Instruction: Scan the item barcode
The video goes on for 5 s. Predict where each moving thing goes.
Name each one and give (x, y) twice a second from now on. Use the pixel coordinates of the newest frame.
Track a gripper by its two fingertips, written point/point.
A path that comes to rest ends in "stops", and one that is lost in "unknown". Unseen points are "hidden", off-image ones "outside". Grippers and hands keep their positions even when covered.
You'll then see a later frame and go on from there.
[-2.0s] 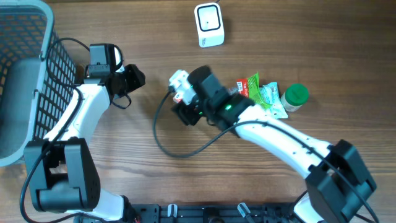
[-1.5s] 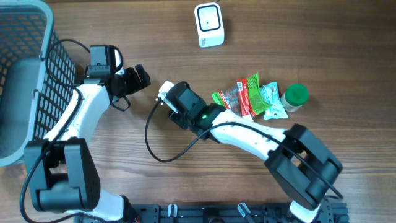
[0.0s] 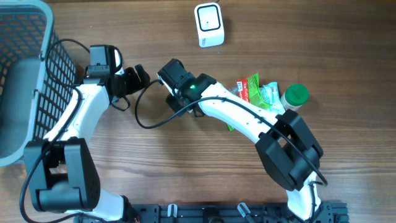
small red and white packet: hidden hidden hidden hidden (207, 20) (202, 15) (203, 16) (220, 32) (240, 56) (244, 84) (245, 93)
robot's right gripper: (176, 102)/(183, 95) (177, 104)/(184, 98) (182, 104)/(188, 99) (193, 98)/(193, 97) (212, 33)/(213, 33) (200, 14)/(200, 14) (206, 17)/(207, 17) (212, 13)/(213, 14) (246, 67)/(247, 67) (240, 92)/(256, 91) (242, 74)/(273, 72)

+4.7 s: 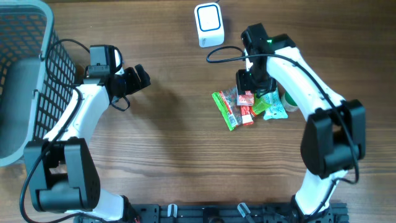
robot's left gripper: (124, 90)/(148, 77) (124, 90)/(148, 77) (124, 90)/(148, 77) (124, 90)/(148, 77) (124, 90)/(148, 77) (124, 90)/(148, 77) (124, 90)/(148, 77) (124, 90)/(148, 77) (124, 90)/(148, 77) (93, 65)/(124, 54) (88, 115)/(121, 109)
robot's right gripper: (241, 91)/(259, 89) (240, 69)/(272, 67) (238, 59)/(269, 57) (296, 62)/(343, 55) (313, 117)/(356, 113) (296, 108)/(332, 105) (282, 114)/(316, 112) (277, 116)/(312, 110) stops

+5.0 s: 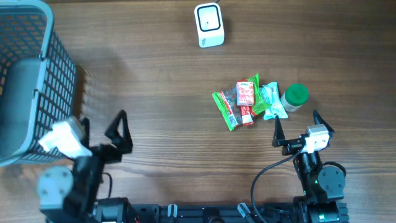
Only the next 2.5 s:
robot's left gripper: (89, 118)/(122, 111) (92, 107)/(124, 110) (102, 120)/(132, 116) stops

